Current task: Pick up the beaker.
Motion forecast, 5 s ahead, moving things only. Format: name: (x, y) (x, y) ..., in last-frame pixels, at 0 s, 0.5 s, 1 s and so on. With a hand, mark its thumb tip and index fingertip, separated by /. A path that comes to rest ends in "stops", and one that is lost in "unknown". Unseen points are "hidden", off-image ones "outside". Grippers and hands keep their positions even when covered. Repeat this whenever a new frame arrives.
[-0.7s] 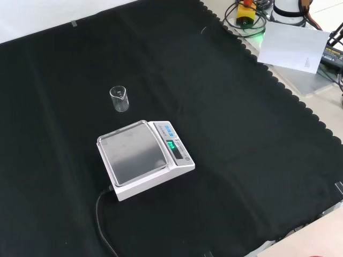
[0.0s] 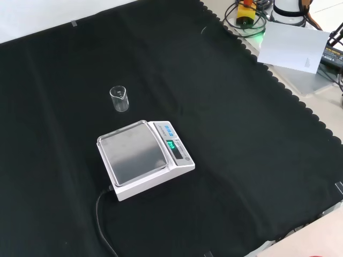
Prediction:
white robot hand: outside outside outside (176, 14)/(138, 4) (174, 30)/(135, 22) (172, 48)/(132, 45) (162, 59)/(125, 60) (147, 65)/(111, 66) (141, 69)/(106, 70) (138, 76)/(103, 79) (142, 86)/(103, 90)

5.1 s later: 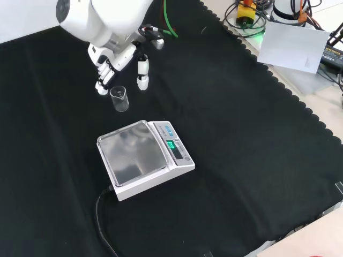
clear glass beaker: (120, 99) (120, 99) (120, 99) (120, 99) (120, 99) (122, 99) (126, 98) (127, 96) (128, 93) (128, 87) (129, 81)
white robot hand: (143, 88)/(103, 93) (142, 93)/(103, 99) (141, 93)/(103, 98) (140, 94)/(102, 98) (141, 96)/(105, 100) (141, 98)/(110, 104) (138, 97)/(118, 102) (136, 96)/(122, 99) (136, 93)/(123, 95) (137, 87)/(124, 89) (138, 82)/(126, 83)

